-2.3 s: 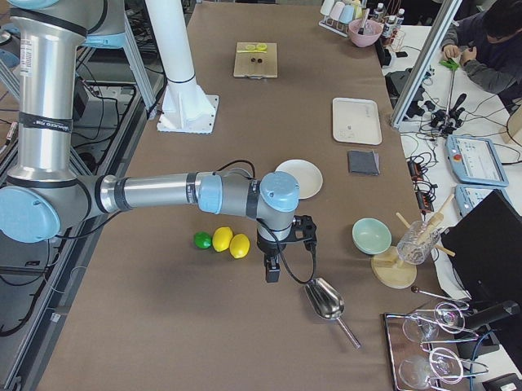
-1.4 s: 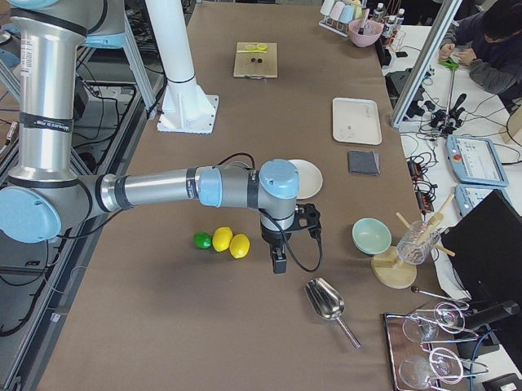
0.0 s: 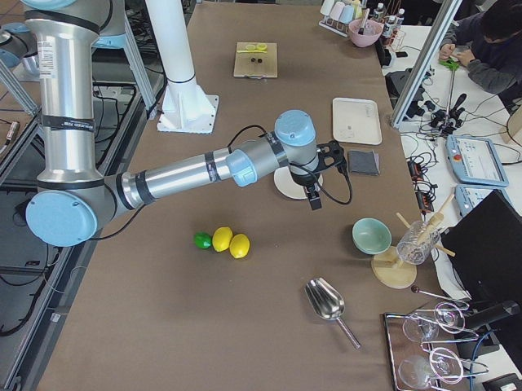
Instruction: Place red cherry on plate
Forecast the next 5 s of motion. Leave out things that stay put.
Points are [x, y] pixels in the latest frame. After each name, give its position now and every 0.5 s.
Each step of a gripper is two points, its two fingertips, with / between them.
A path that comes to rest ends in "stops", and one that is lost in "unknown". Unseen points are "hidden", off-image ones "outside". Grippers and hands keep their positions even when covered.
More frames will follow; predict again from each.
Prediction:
round white plate: [299, 179] [299, 179] [299, 179] [298, 173] [295, 150] [292, 127] [288, 114] [283, 111] stops
right gripper: [316, 209]/[312, 196] [304, 206]/[301, 194] [293, 205]/[291, 194] [285, 199]/[284, 190] [281, 172]/[281, 165] [277, 145]/[277, 139] [276, 129]/[275, 124] [276, 123]/[275, 118] [282, 128]/[280, 121] [296, 148]/[293, 140] [310, 168]/[307, 158]
left gripper: outside outside outside outside outside outside outside outside [293, 14]/[293, 10] [278, 32]/[278, 28] [263, 50]/[263, 47]

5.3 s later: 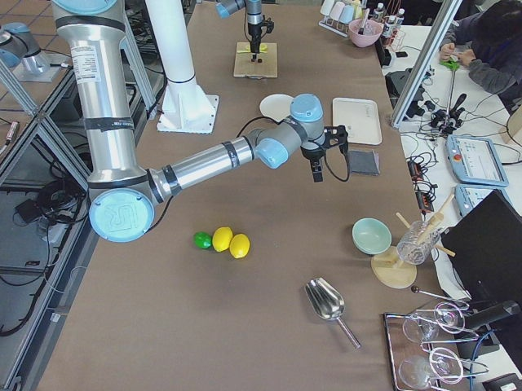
pair of dark red cherries: [256, 60] [256, 61] [261, 65] [268, 75] [276, 90] [278, 99] [275, 105] stops
right gripper: [318, 181]/[315, 169] [318, 189]/[315, 178] [307, 214]/[303, 201] [295, 240]/[292, 226] [282, 266]/[280, 251] [276, 279]/[274, 263] [272, 284]/[270, 268] [267, 282]/[266, 267] [263, 279]/[262, 263] stops
left gripper: [254, 61]/[254, 58] [253, 62]/[253, 59] [258, 65]/[258, 63] [265, 76]/[265, 73] [273, 91]/[273, 88] [281, 90]/[280, 86] [288, 80]/[287, 74] outside outside outside outside

